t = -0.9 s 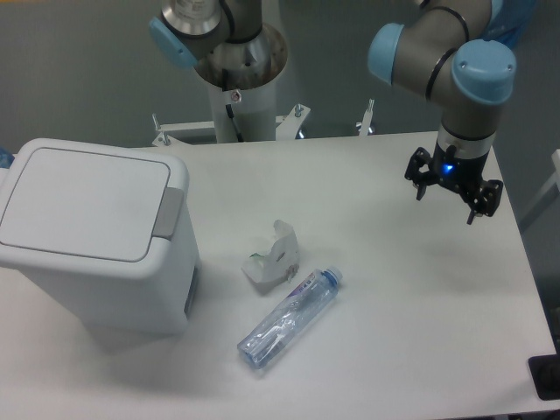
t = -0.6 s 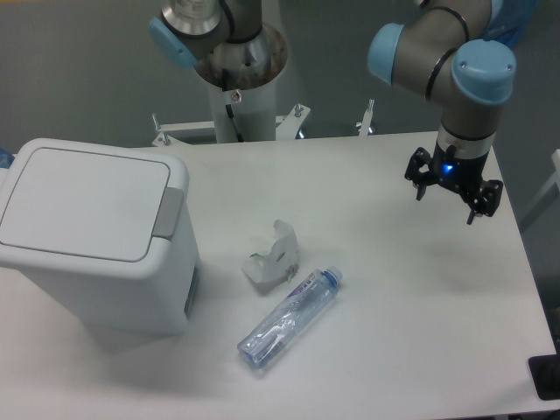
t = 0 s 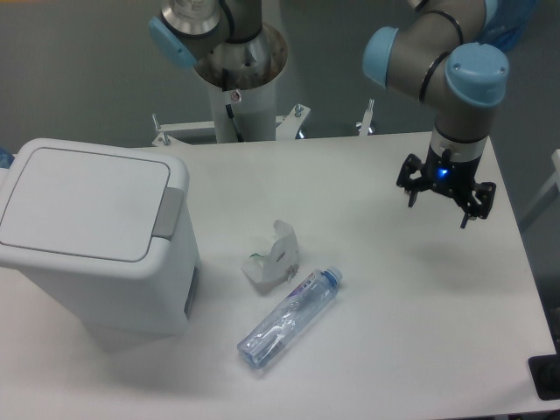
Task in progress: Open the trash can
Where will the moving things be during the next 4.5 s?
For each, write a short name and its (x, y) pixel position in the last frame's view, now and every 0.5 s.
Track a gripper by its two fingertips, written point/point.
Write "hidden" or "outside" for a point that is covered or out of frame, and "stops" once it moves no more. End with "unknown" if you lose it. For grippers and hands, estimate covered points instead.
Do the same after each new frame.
white trash can lid: (85, 204) (85, 204) (85, 204) (85, 204) (85, 204) (85, 204) (51, 182) (12, 158) (12, 162) (12, 163)
gripper: (463, 221)/(416, 201) (423, 244)/(366, 233) (351, 245)/(290, 230) (240, 236)/(178, 210) (238, 248)/(177, 222) (238, 250)/(179, 225) (237, 249)/(178, 223) (247, 247)/(186, 221) (374, 244)/(314, 234) (467, 219)/(414, 208)

